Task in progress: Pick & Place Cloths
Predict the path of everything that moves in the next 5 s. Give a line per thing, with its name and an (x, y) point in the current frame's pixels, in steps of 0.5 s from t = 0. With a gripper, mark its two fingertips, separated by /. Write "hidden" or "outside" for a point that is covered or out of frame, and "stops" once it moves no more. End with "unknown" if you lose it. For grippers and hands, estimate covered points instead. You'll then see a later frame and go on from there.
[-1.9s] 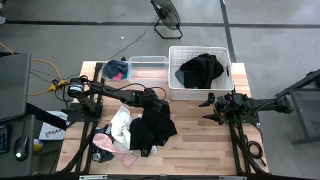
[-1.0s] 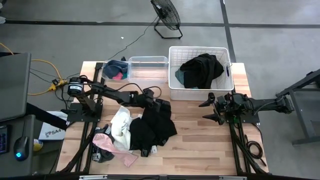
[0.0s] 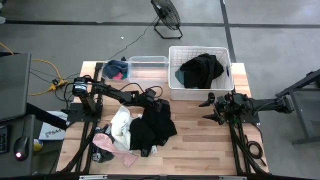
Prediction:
black garment: (159, 121) (159, 121) (157, 116) (151, 93) (144, 74) (140, 60) (142, 50) (145, 47) (147, 46) (144, 53) (142, 61)
robot's left gripper: (159, 103)/(161, 104) (161, 103)/(161, 103) (152, 90)/(152, 90) (145, 72)/(146, 72) (133, 52)/(134, 52) (131, 31)/(131, 31) (138, 22)/(139, 22) (139, 14)/(139, 15) (144, 25)/(144, 25) (142, 37)/(142, 38) (134, 43)/(134, 43)

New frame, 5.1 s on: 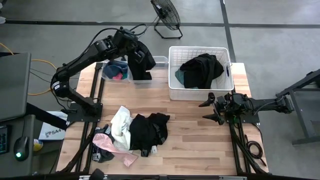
black garment: (142, 62) (147, 70) (149, 73) stops
robot's left gripper: (136, 44)/(136, 44) (146, 55)/(146, 55) (147, 66)/(147, 66) (146, 68)/(147, 68) (141, 59)/(147, 64) (145, 63)/(148, 67) (146, 94)/(146, 94) (139, 115)/(139, 115) (138, 121)/(138, 130) (138, 124)/(140, 133) (141, 125)/(142, 128)

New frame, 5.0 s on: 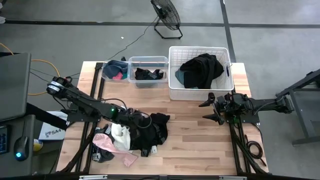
black garment with white tag: (142, 136) (143, 135) (144, 120) (144, 101) (144, 81) (147, 68) (150, 59) (148, 63) (148, 70) stops
robot's left gripper: (141, 125)/(142, 128) (144, 127)/(144, 127) (143, 113)/(143, 113) (140, 91)/(140, 91) (137, 63)/(137, 63) (142, 49)/(142, 49) (145, 43)/(145, 43) (148, 48)/(148, 48) (151, 58)/(151, 58) (147, 68)/(147, 68) (146, 72)/(146, 72)

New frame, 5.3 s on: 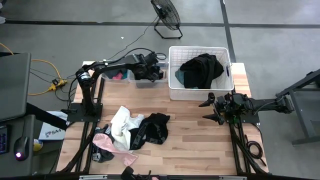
black briefs with lettered waistband: (151, 130) (151, 130) (151, 130) (151, 130) (151, 130) (151, 130) (151, 130) (150, 129) (150, 126) (149, 124) (144, 112)
robot's left gripper: (147, 73)/(147, 73) (146, 68)/(150, 71) (147, 68)/(152, 72) (146, 93)/(149, 100) (152, 114)/(152, 121) (155, 114)/(154, 124) (156, 118)/(154, 128) (156, 114)/(155, 121) (156, 114)/(156, 114) (157, 110)/(157, 110) (148, 96)/(148, 96)

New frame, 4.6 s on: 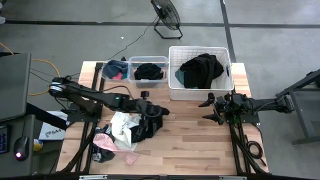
black briefs with lettered waistband: (149, 123) (143, 109) (143, 96) (143, 89) (141, 82) (140, 68) (147, 57) (150, 57) (151, 66) stops
robot's left gripper: (156, 109)/(156, 109) (147, 93)/(147, 93) (142, 80)/(142, 80) (137, 71)/(137, 71) (132, 62)/(132, 62) (130, 44)/(130, 44) (145, 32)/(145, 32) (148, 33)/(148, 33) (148, 49)/(148, 49) (145, 61)/(145, 61) (146, 67)/(146, 67)

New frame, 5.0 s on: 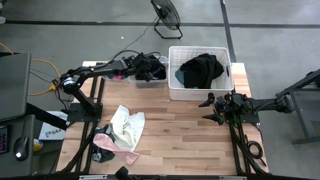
robot's left gripper: (146, 67)/(146, 67) (148, 71)/(148, 71) (148, 72)/(148, 72) (147, 67)/(152, 70) (143, 66)/(148, 68) (143, 64)/(148, 67) (154, 64)/(154, 64) (150, 67)/(150, 67) (150, 64)/(151, 64) (146, 76)/(149, 82) (134, 103)/(135, 110)

